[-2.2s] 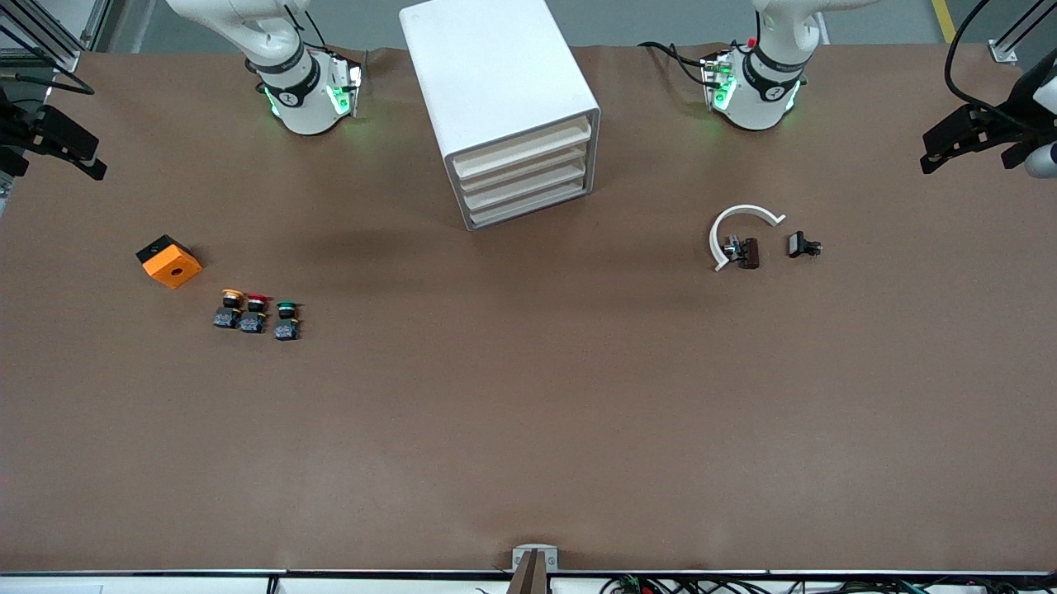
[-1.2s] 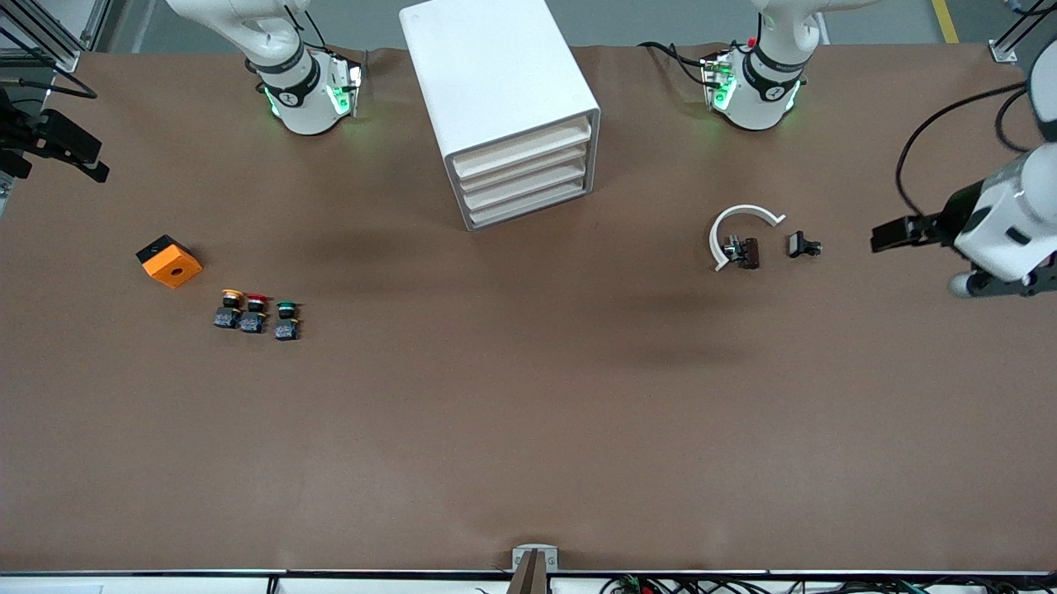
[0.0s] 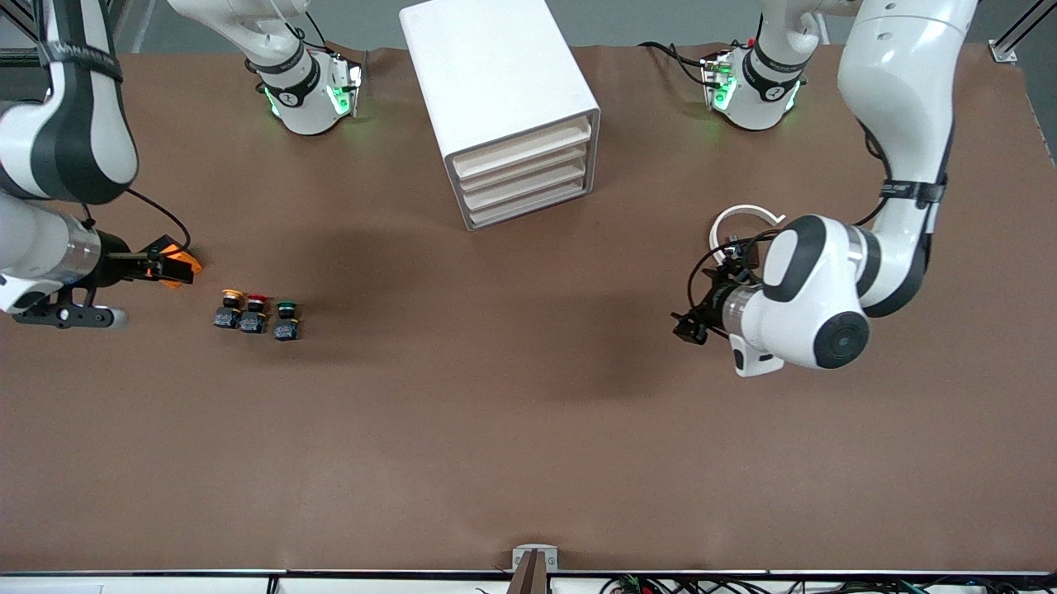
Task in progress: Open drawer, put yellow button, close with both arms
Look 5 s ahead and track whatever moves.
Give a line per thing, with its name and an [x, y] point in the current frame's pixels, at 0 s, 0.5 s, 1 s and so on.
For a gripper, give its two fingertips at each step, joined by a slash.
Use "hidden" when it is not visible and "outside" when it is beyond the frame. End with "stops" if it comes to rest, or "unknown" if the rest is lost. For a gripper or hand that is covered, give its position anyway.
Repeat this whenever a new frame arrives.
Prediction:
yellow push button: [228, 309] [228, 309] [228, 309] [228, 309] [228, 309] [228, 309] [228, 309] [226, 309] [219, 312] [210, 313] [187, 299]
white drawer: [505, 101] [505, 101] [505, 101] [505, 101] [505, 101] [505, 101] [505, 101] [505, 101] [518, 129] [531, 161] [535, 182]
robot's left gripper: [675, 314]/[702, 274] [621, 293]/[631, 248] [588, 260]/[587, 217] [566, 215]/[569, 176] [549, 197]/[549, 161] [538, 173]/[538, 150] [530, 157]/[530, 141] [529, 148]/[528, 144] [539, 166]/[539, 162] [556, 203]/[556, 199] [570, 227]/[570, 219]
robot's right gripper: [133, 276]/[188, 278] [157, 305]/[205, 306] [182, 324]/[225, 326] [186, 323]/[229, 325] [183, 320]/[226, 323] [192, 312]/[234, 315] [196, 310]/[237, 312] [205, 309]/[238, 311] [214, 314]/[233, 313] [201, 316]/[220, 315] [178, 298]/[200, 296]

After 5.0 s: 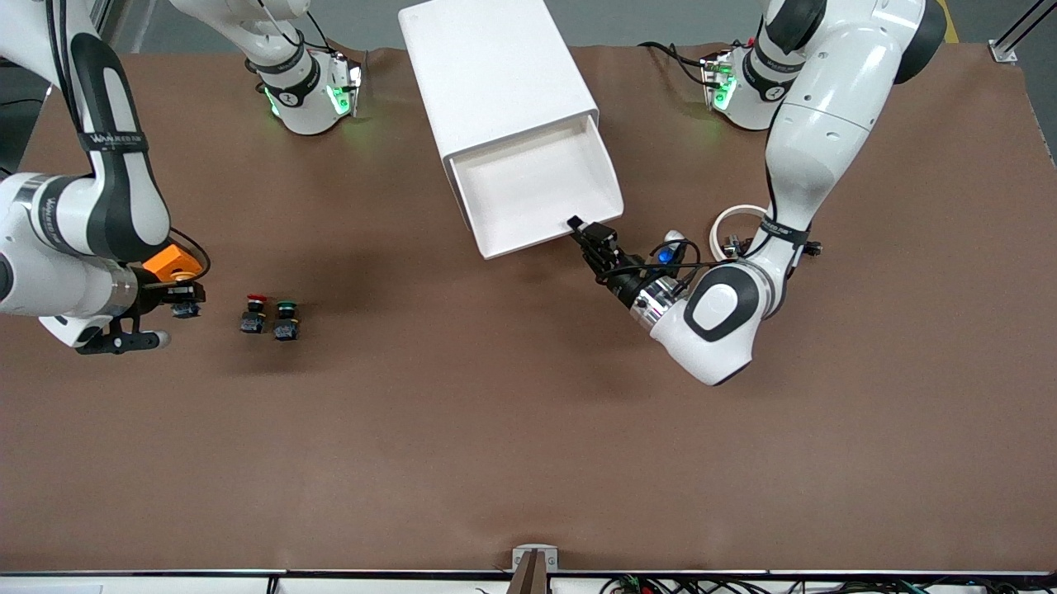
yellow push button: [187, 299] [233, 248] [293, 197] [424, 164] [507, 174] [525, 190] [533, 195] [538, 194] [538, 193] stops
robot's left gripper: [570, 227]/[570, 219] [599, 269]/[600, 238] [657, 310]/[662, 270] [701, 321]/[708, 277] [731, 325]/[743, 281] [712, 344]/[734, 300] [707, 327]/[748, 297] [679, 297]/[725, 276] [645, 277]/[691, 263] [617, 265]/[662, 254] [584, 241]/[629, 235]
robot's right gripper: [178, 298]/[200, 296] [187, 260]/[212, 262] [284, 196]/[310, 206] [422, 152]/[442, 169] [502, 168]/[516, 188] [519, 185]/[531, 205] [525, 189]/[536, 208] [532, 181]/[545, 202] [527, 167]/[553, 209] [515, 157]/[543, 200] [421, 156]/[462, 194]

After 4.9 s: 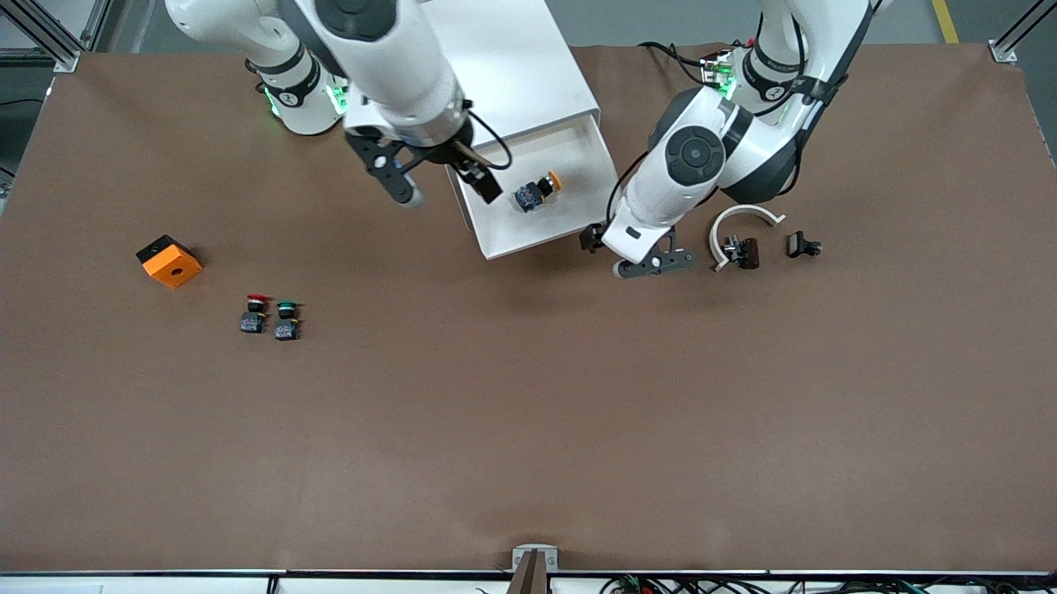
yellow push button: [537, 191] [530, 171] hidden hidden hidden hidden hidden hidden hidden hidden hidden
white drawer: [535, 182] [526, 161] [514, 127] [505, 101] stops
robot's left gripper: [592, 249]/[637, 241] [567, 222]/[612, 218] [538, 184]/[583, 181] [528, 164]/[572, 162] [530, 170]/[575, 165] [598, 247]/[640, 230] [716, 298]/[757, 271] [815, 303]/[865, 280] [895, 266]/[958, 249] [909, 203]/[976, 193] [890, 161]/[959, 155]
robot's right gripper: [454, 153]/[491, 195] [317, 176]/[369, 204] [191, 212]/[249, 225] [105, 236]/[165, 241] [73, 235]/[140, 237] [61, 222]/[130, 224] [42, 210]/[113, 212] [23, 202]/[96, 206] stops

